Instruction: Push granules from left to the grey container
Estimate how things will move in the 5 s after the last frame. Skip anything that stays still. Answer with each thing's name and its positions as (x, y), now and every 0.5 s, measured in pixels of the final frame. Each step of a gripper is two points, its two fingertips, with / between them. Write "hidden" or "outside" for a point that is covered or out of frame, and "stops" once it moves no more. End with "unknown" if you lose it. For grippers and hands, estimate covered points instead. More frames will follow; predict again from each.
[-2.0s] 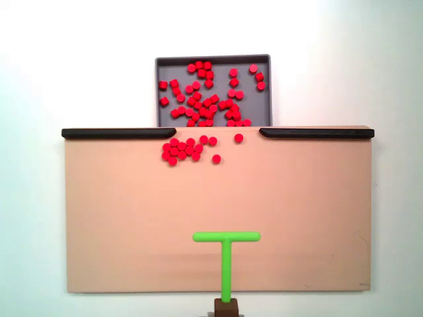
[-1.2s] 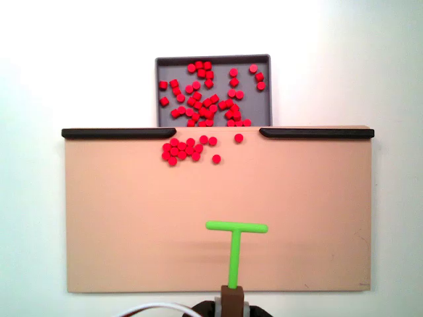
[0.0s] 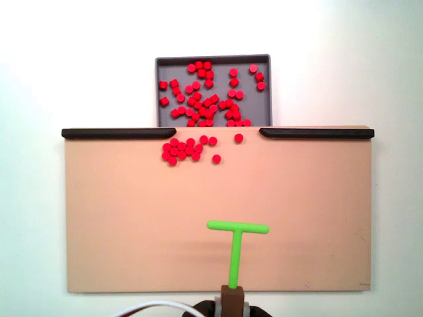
green T-shaped pusher with brown handle: (235, 265) (208, 264) (170, 245) (132, 226) (115, 206) (103, 191) (109, 192) (111, 182) (121, 176) (127, 172) (130, 171)
black robot gripper: (214, 303)/(250, 307) (180, 300)/(214, 312) (136, 266)/(161, 287) (91, 232)/(108, 262) (78, 205)/(89, 234) (70, 184)/(75, 213) (76, 185)/(80, 213) (78, 174)/(82, 203) (90, 168)/(94, 195) (95, 164)/(100, 190) (99, 163)/(104, 189)

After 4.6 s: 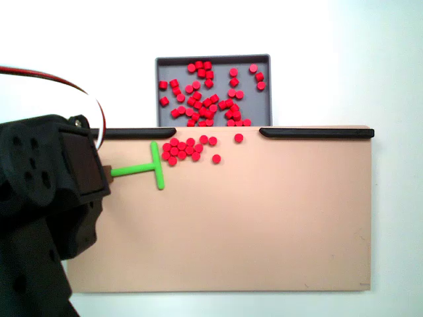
green T-shaped pusher with brown handle: (128, 171) (130, 171) (133, 170) (136, 169) (143, 167) (149, 165) (154, 164) (157, 162) (162, 159) (166, 157) (171, 155)
red granule: (167, 147) (167, 147) (168, 147) (170, 146) (176, 145) (181, 143) (184, 142) (187, 141) (190, 140) (192, 138) (197, 136)
red granule: (166, 156) (167, 156) (168, 155) (171, 155) (177, 153) (182, 152) (186, 151) (188, 150) (192, 148) (195, 147) (200, 145)
red granule: (172, 161) (173, 161) (174, 162) (174, 162) (179, 161) (184, 161) (188, 161) (191, 161) (196, 162) (200, 162) (205, 162)
red granule: (174, 142) (174, 142) (174, 142) (176, 141) (179, 137) (180, 135) (180, 131) (179, 124) stops
red granule: (174, 151) (175, 151) (176, 150) (178, 149) (183, 148) (189, 147) (192, 145) (194, 144) (197, 142) (200, 141) (205, 139)
red granule: (182, 146) (182, 146) (182, 145) (184, 144) (187, 140) (188, 138) (189, 136) (190, 134) (190, 131) (191, 125) (191, 124)
red granule: (182, 155) (182, 155) (182, 155) (183, 156) (186, 156) (190, 155) (193, 154) (195, 154) (198, 154) (199, 154) (203, 153)
red granule: (190, 142) (190, 142) (190, 142) (192, 141) (195, 139) (196, 137) (197, 136) (198, 135) (199, 134) (200, 132) (201, 126)
red granule: (190, 151) (190, 151) (190, 151) (190, 151) (192, 150) (197, 150) (200, 149) (201, 149) (204, 148) (204, 148) (208, 147)
red granule: (196, 157) (196, 157) (196, 157) (196, 157) (197, 157) (199, 158) (201, 158) (203, 158) (205, 159) (207, 159) (211, 156)
red granule: (198, 148) (198, 148) (198, 148) (198, 148) (200, 148) (205, 148) (208, 148) (209, 148) (212, 149) (213, 149) (217, 149)
red granule: (204, 139) (204, 139) (204, 139) (204, 139) (204, 139) (204, 139) (205, 140) (205, 140) (206, 139) (208, 137) (211, 133)
black robot gripper: (96, 163)/(101, 190) (100, 163)/(104, 189) (103, 163)/(107, 189) (107, 161)/(112, 187) (116, 158)/(120, 184) (124, 157)/(128, 182) (129, 156)/(134, 181) (132, 154)/(137, 179) (137, 152)/(143, 177) (142, 151)/(148, 175) (149, 150)/(155, 173)

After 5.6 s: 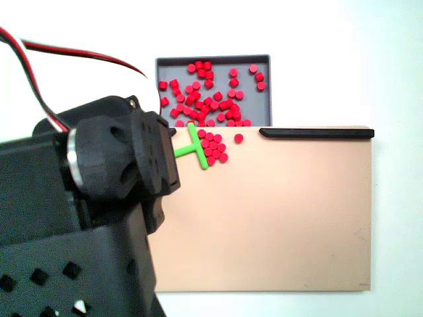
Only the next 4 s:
green T-shaped pusher with brown handle: (178, 153) (156, 154) (118, 205) (140, 264) (199, 238) (223, 229) (227, 229) stops
black robot gripper: (156, 148)/(163, 172) (126, 152)/(134, 178) (79, 221)/(99, 239) (111, 298)/(146, 301) (180, 269)/(215, 271) (206, 259)/(240, 261) (211, 259)/(245, 260) (212, 257)/(246, 258) (213, 256)/(247, 258)

